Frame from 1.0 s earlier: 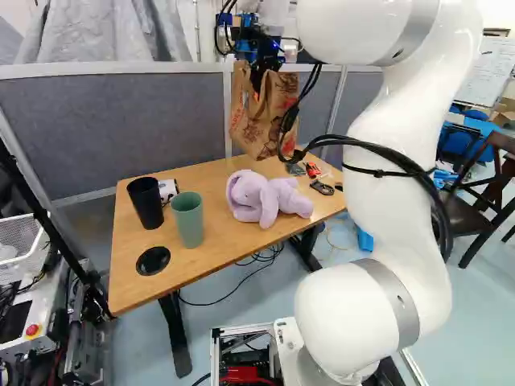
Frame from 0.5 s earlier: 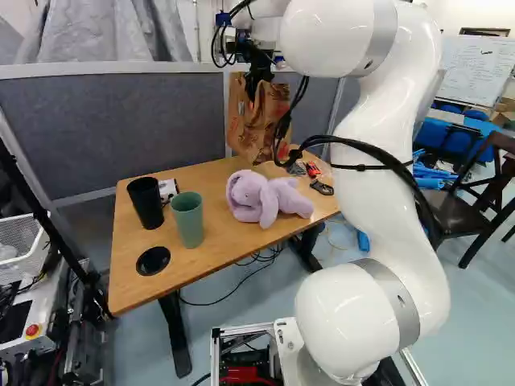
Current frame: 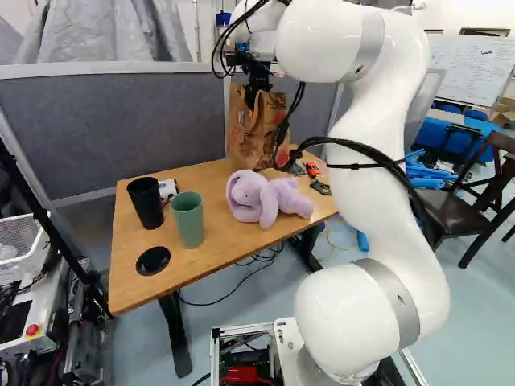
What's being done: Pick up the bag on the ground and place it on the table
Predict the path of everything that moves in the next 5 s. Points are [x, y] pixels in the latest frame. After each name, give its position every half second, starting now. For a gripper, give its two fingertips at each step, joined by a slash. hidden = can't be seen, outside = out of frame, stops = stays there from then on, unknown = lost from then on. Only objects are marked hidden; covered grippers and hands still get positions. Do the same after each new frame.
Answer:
brown paper bag: [257, 129] [254, 136] [253, 139] [252, 142] [252, 142] [252, 142] [252, 142] [252, 142] [252, 141] [251, 140] [250, 133]
robot's right gripper: [254, 126]/[255, 125] [252, 131]/[253, 131] [251, 138]/[252, 137] [246, 139]/[257, 137] [239, 132]/[265, 127] [239, 124]/[266, 119] [239, 115]/[267, 110] [240, 106]/[268, 101] stops

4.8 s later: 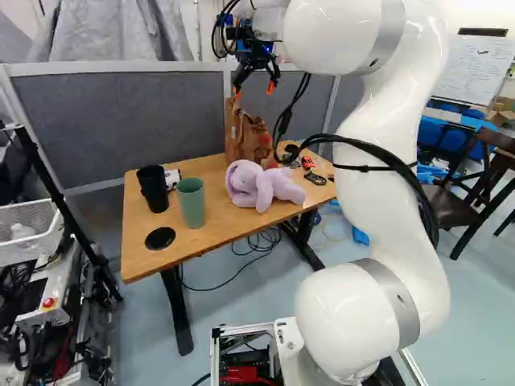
brown paper bag: [250, 136] [249, 130] [248, 125] stops
robot's right gripper: [240, 102]/[268, 98] [240, 102]/[268, 98] [240, 102]/[268, 98] [240, 103]/[268, 99] [241, 106]/[269, 101] [242, 111]/[270, 106] [244, 118]/[273, 114] [248, 128]/[277, 124] [252, 141]/[282, 138] [257, 153]/[288, 151] [261, 164]/[293, 162]

